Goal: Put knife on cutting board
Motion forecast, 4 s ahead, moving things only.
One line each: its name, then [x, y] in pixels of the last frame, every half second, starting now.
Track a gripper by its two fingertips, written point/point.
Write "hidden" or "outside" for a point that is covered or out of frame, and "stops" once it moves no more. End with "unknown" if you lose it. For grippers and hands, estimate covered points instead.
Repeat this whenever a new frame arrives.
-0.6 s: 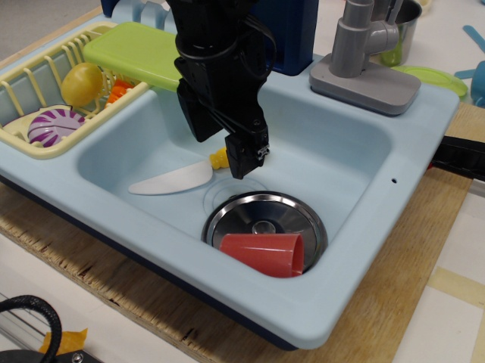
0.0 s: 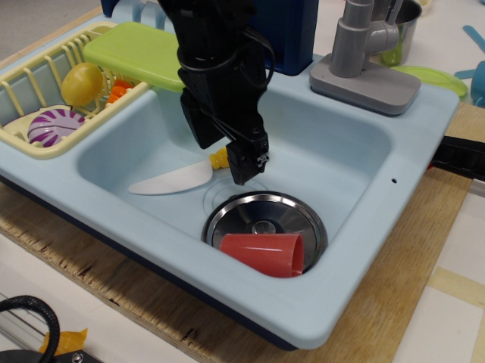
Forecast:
toy knife with white blade and yellow handle: [197, 172] [200, 176] [202, 180] [207, 174] [217, 130] [208, 84] [188, 36] [162, 37] [146, 39]
black robot gripper: [245, 181]/[210, 145] [249, 180]/[220, 151] [252, 180]/[230, 157] [258, 173]/[242, 154] [270, 139]/[260, 120] [261, 99]/[255, 81] [238, 55]/[236, 39] [208, 56]/[207, 40] [189, 57]/[190, 40]

